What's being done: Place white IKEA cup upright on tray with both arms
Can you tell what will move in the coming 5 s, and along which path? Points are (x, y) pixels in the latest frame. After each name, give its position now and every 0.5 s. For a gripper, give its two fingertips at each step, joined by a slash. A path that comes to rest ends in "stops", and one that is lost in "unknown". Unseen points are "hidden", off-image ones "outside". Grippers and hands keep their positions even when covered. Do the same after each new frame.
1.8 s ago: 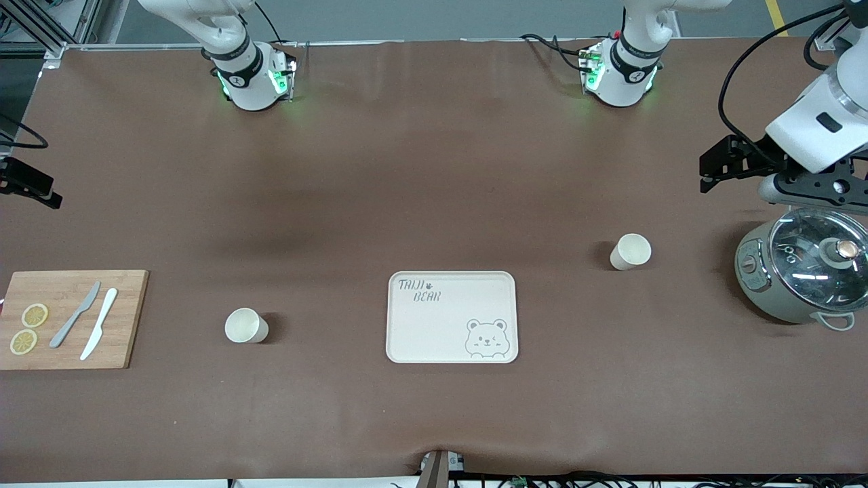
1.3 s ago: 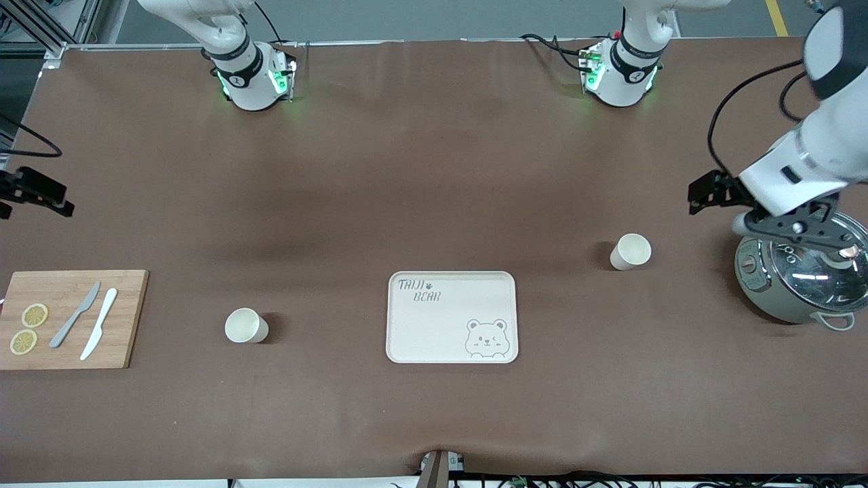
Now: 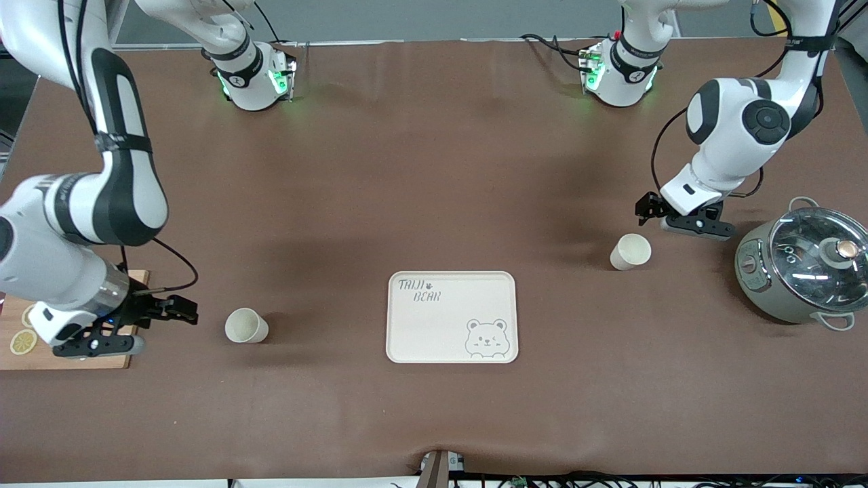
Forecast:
white cup: (245, 325) (245, 325) (245, 325) (245, 325) (245, 325) (245, 325) (245, 325) (246, 324) (250, 325) (273, 327) (330, 324)
white cup: (631, 252) (631, 252) (631, 252) (636, 254) (639, 259) (611, 268) (571, 274) (533, 283) (509, 290) (501, 291) (497, 291)
robot's left gripper: (641, 224)/(680, 230) (632, 241)/(669, 248) (631, 251)/(668, 258) (644, 258)/(669, 263) (653, 265)/(657, 266) (619, 274)/(623, 275) (581, 277)/(585, 277) (543, 285)/(547, 285) (515, 293)/(519, 292) (511, 293)/(515, 292) (507, 292)/(510, 291)
robot's right gripper: (151, 325)/(195, 321) (169, 336)/(211, 333) (177, 338)/(217, 336) (189, 339)/(229, 335) (197, 336)/(235, 333) (210, 326)/(247, 322) (211, 326)/(247, 323) (227, 326)/(240, 325) (234, 329)/(235, 329) (257, 330)/(259, 330) (326, 319)/(327, 320)

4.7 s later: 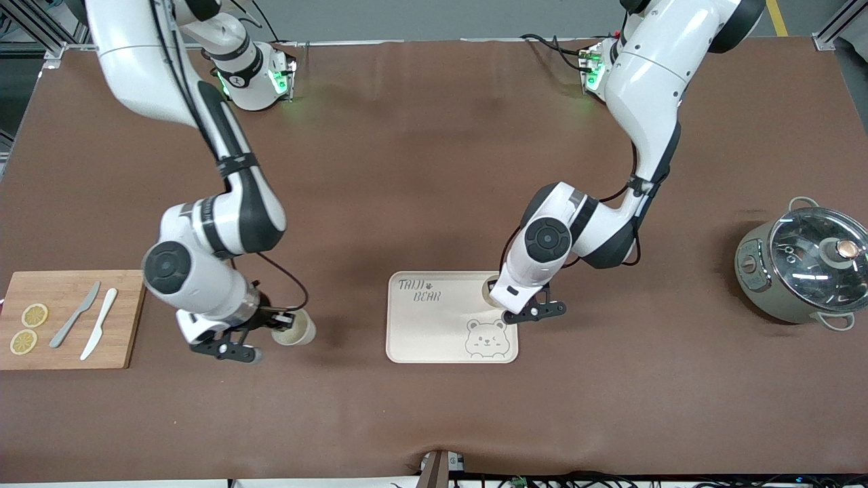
white cup: (293, 327) (357, 321) (398, 317) (412, 316) stops
robot's left gripper: (508, 292)/(512, 291) (505, 294)/(509, 293) (500, 293)/(504, 293) (497, 295)/(501, 294) (486, 300)/(517, 293) (503, 295)/(544, 284) (605, 316)/(649, 310) (669, 303)/(717, 299) (709, 280)/(763, 280) (724, 235)/(782, 236) (722, 229)/(780, 233)
robot's right gripper: (284, 326)/(285, 326) (354, 317)/(355, 318) (388, 314)/(390, 315) (402, 311)/(403, 311) (401, 307)/(416, 313) (384, 302)/(417, 317) (272, 276)/(312, 290) (133, 203)/(182, 209) (40, 178)/(90, 178) (65, 179)/(116, 179) (65, 173)/(118, 174)

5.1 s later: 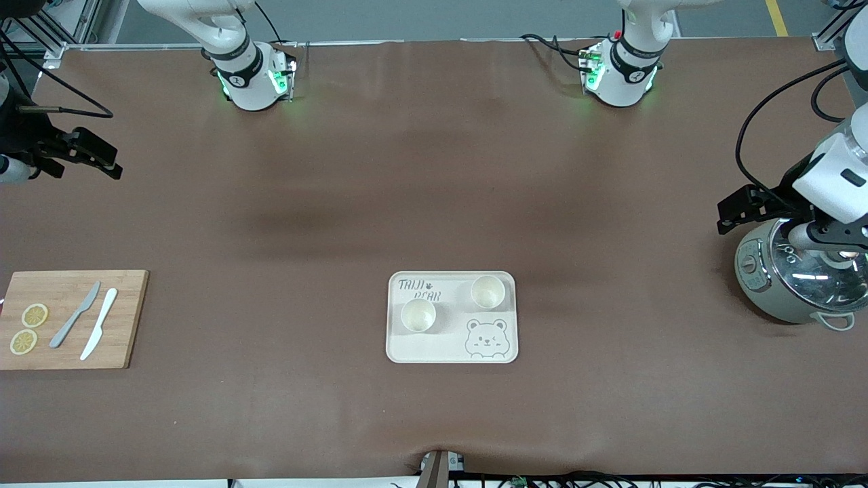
robot's right gripper: (65, 173)/(118, 174) (47, 171)/(102, 172) (38, 170)/(95, 172) stops

